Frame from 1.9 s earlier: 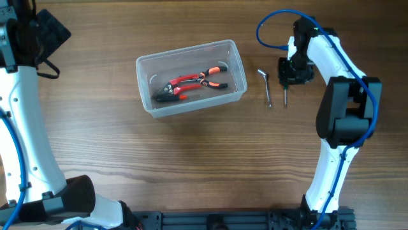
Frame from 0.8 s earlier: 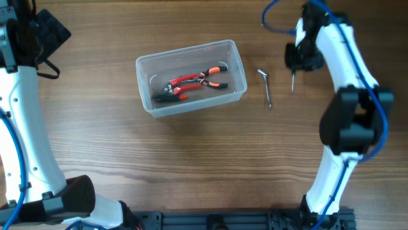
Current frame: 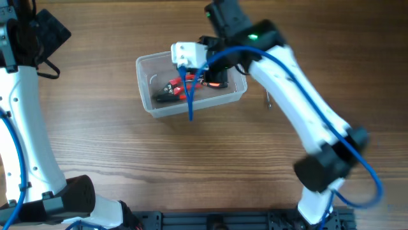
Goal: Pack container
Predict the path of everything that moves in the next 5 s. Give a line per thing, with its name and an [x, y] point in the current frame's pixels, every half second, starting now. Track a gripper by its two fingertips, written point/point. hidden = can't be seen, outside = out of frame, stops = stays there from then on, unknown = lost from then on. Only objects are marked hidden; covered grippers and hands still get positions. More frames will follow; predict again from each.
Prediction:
robot's right gripper: [191, 72]/[191, 69] [195, 96]/[193, 88] [191, 61]/[201, 38] [288, 17]/[321, 20] [266, 78]/[285, 79] [263, 90]/[277, 90] [267, 92]/[274, 92] [273, 92]/[278, 92] [273, 93]/[277, 93] [271, 94]/[272, 94] [270, 93]/[270, 93]

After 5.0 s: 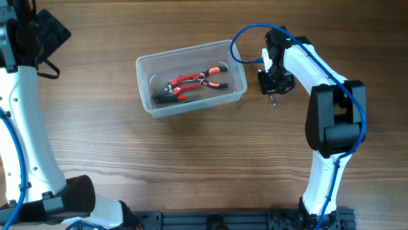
silver socket wrench: [268, 87] [269, 35] [210, 51] [211, 85] [211, 94] stops
robot's right gripper: [270, 93]/[270, 93] [276, 39]/[276, 39] [217, 65]/[218, 64] [216, 93]/[216, 93] [217, 97]/[218, 82] [214, 38]/[229, 17] outside [346, 28]/[377, 44] [345, 26]/[376, 42] [345, 26]/[376, 42] [338, 20]/[371, 35]

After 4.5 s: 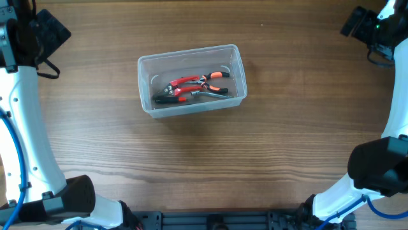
robot's left gripper: [20, 61]/[53, 33] [20, 61]/[53, 33] [20, 61]/[53, 33] [20, 61]/[53, 33] [20, 61]/[53, 33] [20, 61]/[53, 33] [20, 61]/[53, 33] [20, 61]/[53, 33] [20, 61]/[53, 33] [18, 45]/[49, 13] [66, 122]/[92, 102]
robot's right gripper: [345, 26]/[376, 42] [338, 20]/[371, 35] [365, 27]/outside [314, 101]/[340, 116] [306, 124]/[326, 139] [296, 130]/[330, 132] [292, 133]/[325, 134] stops

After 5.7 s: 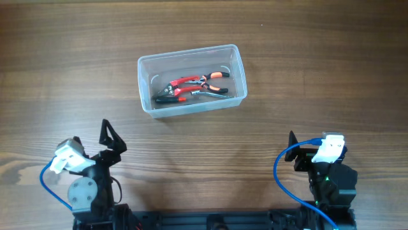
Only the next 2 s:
robot's left gripper: [78, 136]/[106, 121] [86, 138]/[113, 123] [90, 135]/[122, 125] stops

